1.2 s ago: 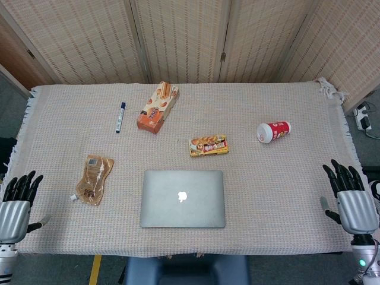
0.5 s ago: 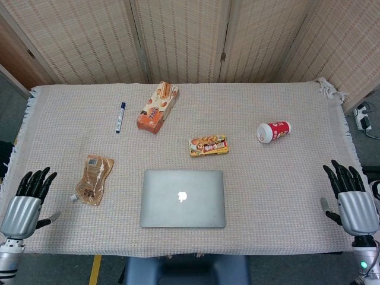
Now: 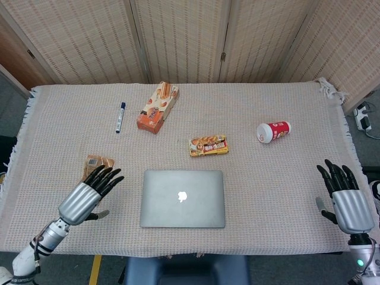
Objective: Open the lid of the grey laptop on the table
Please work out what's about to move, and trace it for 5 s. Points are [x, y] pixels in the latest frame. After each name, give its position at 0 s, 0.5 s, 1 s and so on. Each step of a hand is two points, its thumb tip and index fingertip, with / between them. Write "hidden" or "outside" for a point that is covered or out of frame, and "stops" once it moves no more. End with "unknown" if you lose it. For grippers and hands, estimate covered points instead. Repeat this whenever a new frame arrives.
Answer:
grey laptop: [183, 199] [183, 199] [183, 199] [183, 199] [183, 199] [182, 192] [182, 184] [183, 180] stops
left robot hand: [109, 211]/[124, 177] [150, 223]/[174, 194] [171, 229]/[198, 201] [179, 230]/[205, 203] [182, 229]/[205, 201] [180, 218]/[199, 196] [179, 204]/[196, 186] [183, 186]/[199, 167] [185, 184]/[200, 165] [184, 180]/[200, 160] [179, 163]/[193, 138]
right robot hand: [317, 197]/[317, 165] [314, 197]/[313, 166] [314, 198]/[313, 167] [314, 198]/[314, 166] [316, 198]/[315, 167] [308, 203]/[306, 172] [291, 212]/[284, 184] [257, 228]/[236, 210] [232, 221]/[212, 207] [220, 215]/[202, 202] [219, 214]/[200, 201]

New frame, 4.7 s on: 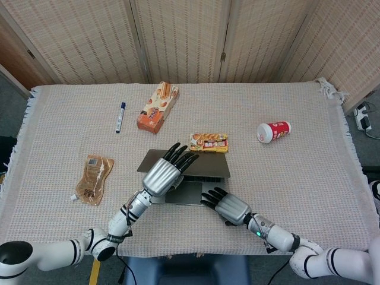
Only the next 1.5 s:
grey laptop: [183, 177] [183, 176] [184, 164] [183, 160]
left robot hand: [183, 176]/[199, 156] [175, 151]/[188, 123] [153, 129]/[160, 98] [136, 122]/[138, 89]

